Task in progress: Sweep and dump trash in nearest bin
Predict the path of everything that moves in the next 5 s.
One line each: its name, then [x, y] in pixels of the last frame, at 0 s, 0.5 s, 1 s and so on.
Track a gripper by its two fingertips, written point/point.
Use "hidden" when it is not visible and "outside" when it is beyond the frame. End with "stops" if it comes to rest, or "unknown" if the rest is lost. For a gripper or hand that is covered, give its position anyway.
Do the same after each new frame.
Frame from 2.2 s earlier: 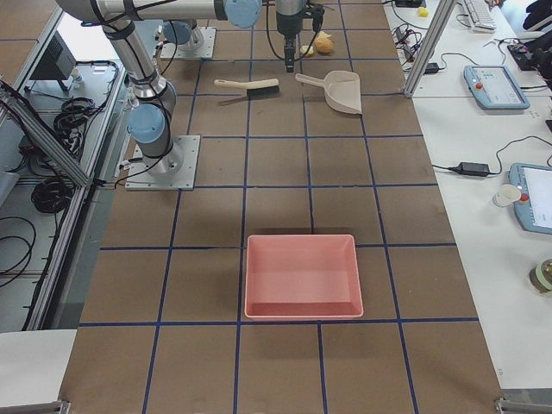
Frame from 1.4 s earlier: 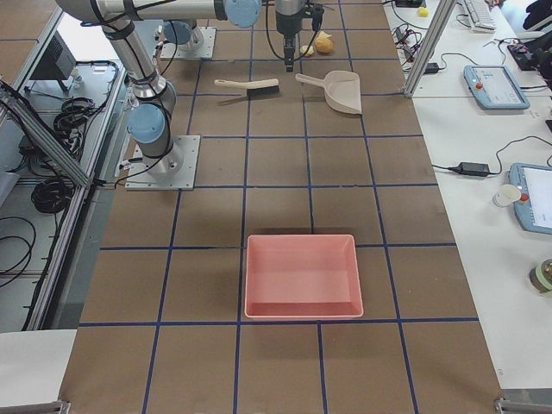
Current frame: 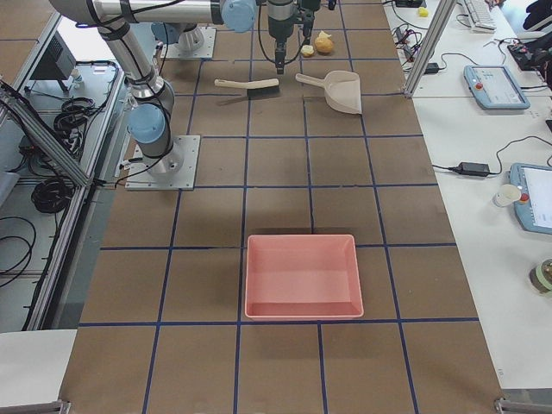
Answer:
beige dustpan: [339, 91] [339, 91] [339, 91] [339, 91] [339, 92] [340, 94] [342, 78] [346, 57] [342, 39] [332, 24] [322, 9]
robot's left gripper: [307, 34]/[306, 45] [308, 56]/[307, 68] [305, 73]/[303, 84] [304, 79]/[301, 90] [304, 80]/[302, 89] [304, 82]/[302, 88] [305, 78]/[304, 82] [310, 48]/[308, 51] [312, 14]/[309, 17] outside outside
robot's right gripper: [282, 55]/[280, 73] [288, 60]/[287, 78] [291, 67]/[291, 86] [291, 67]/[291, 86] [290, 67]/[290, 86] [289, 66]/[289, 85] [289, 65]/[289, 84] [290, 63]/[290, 83] [289, 63]/[289, 82] [284, 57]/[283, 76] [274, 51]/[273, 68]

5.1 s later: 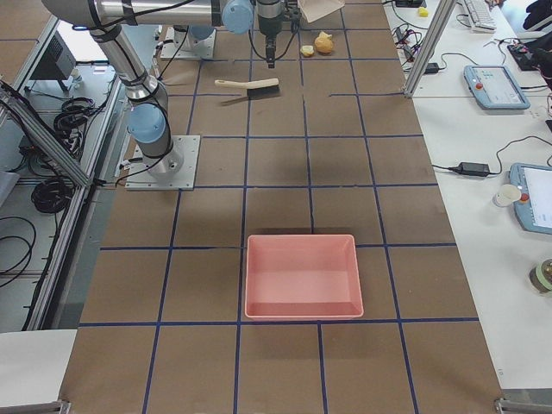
beige dustpan: [319, 5] [315, 8] [311, 11] [308, 14] [310, 17] [312, 19] [315, 20] [315, 22] [313, 23] stops
robot's left gripper: outside outside outside outside outside outside outside [311, 1]/[305, 0] [311, 2]/[305, 1] stops
robot's right gripper: [273, 50]/[271, 67] [266, 48]/[263, 64] [254, 58]/[251, 74] [243, 64]/[241, 80] [236, 67]/[234, 82] [233, 70]/[232, 85] [233, 73]/[231, 87] [230, 76]/[229, 90] [230, 78]/[229, 91] [231, 84]/[230, 89] [232, 83]/[232, 87]

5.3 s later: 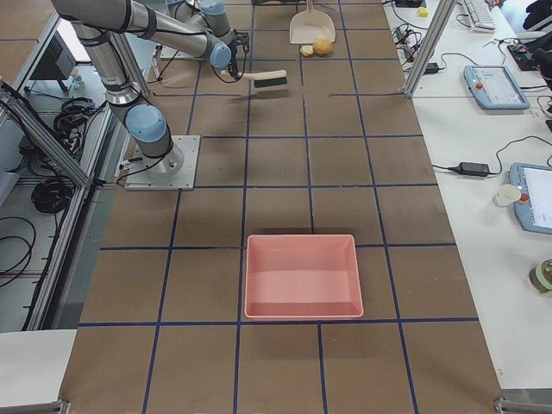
hand brush with black bristles: [260, 78] [281, 66] [302, 54] [309, 51] [308, 51] [305, 46] [304, 36] [303, 26] [305, 30] [307, 38] [309, 45]
small yellow scrap: [307, 51] hidden hidden hidden hidden hidden hidden [299, 34] [301, 31] [303, 28] [304, 24]
round orange-brown lump: [323, 47] [322, 47] [322, 47] [322, 47] [322, 44] [322, 40] [323, 36] [325, 32] [326, 28] [327, 23] [329, 19]
pale bread piece: [323, 38] [322, 38] [322, 39] [322, 39] [321, 37] hidden hidden hidden hidden hidden [316, 19]
robot's right gripper: [237, 76]/[237, 80] [257, 64]/[258, 68] [280, 53]/[281, 57] [290, 47]/[290, 51] [287, 49]/[288, 53] [282, 41]/[283, 45] [282, 26]/[283, 30] [282, 18]/[282, 23] [286, 23]/[286, 27] [288, 31]/[289, 35] [287, 40]/[288, 44]

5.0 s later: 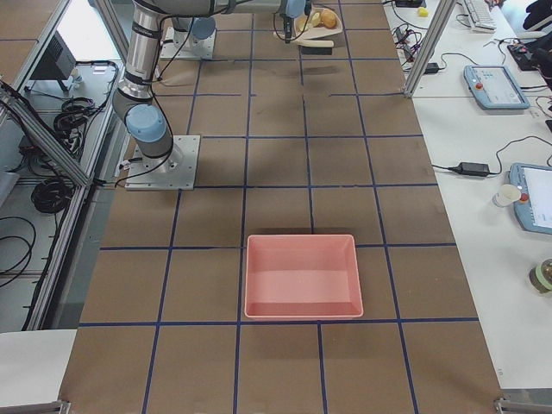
hand brush with black bristles: [310, 45] [297, 54] [284, 63] [272, 72] [262, 82] [261, 84] [261, 85] [261, 86] stops
robot's left gripper: [308, 6]/[303, 7] outside outside outside outside outside outside outside outside outside outside
robot's right gripper: [287, 40]/[288, 43] [279, 46]/[279, 50] [261, 56]/[261, 59] [247, 68]/[247, 72] [238, 77]/[237, 81] [239, 76]/[238, 80] [239, 77]/[239, 81] stops

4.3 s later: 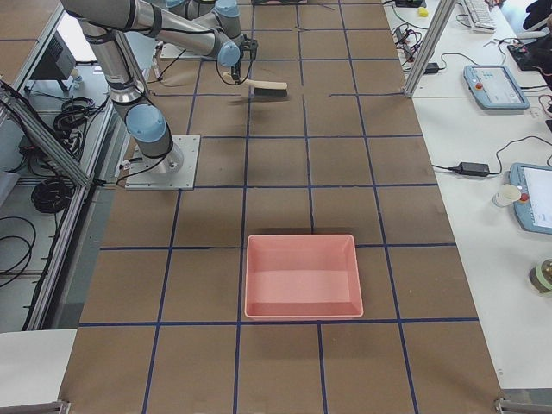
beige dustpan: hidden hidden hidden hidden hidden [331, 2] [339, 6] [351, 12] [355, 19] [354, 36] [351, 58]
robot's left gripper: outside outside outside outside outside outside outside outside outside/[317, 4] [319, 28]/[317, 32] [316, 49]/[314, 53]
robot's right gripper: [238, 80]/[238, 84] [238, 80]/[238, 84] [239, 75]/[238, 86] [249, 68]/[248, 82] [266, 62]/[264, 78] [283, 64]/[282, 80] [290, 67]/[291, 83] stops

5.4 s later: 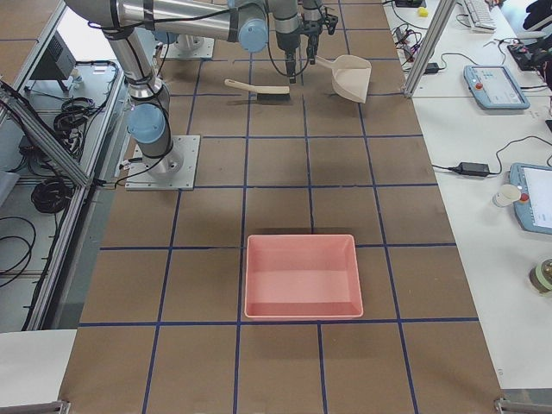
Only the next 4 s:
beige dustpan: [349, 76] [342, 81] [335, 87] [335, 90] stops
robot's left gripper: [313, 62]/[312, 66] [308, 71]/[307, 76] [304, 73]/[303, 78] [308, 59]/[308, 71] [311, 30]/[311, 41] outside/[303, 8] outside outside outside

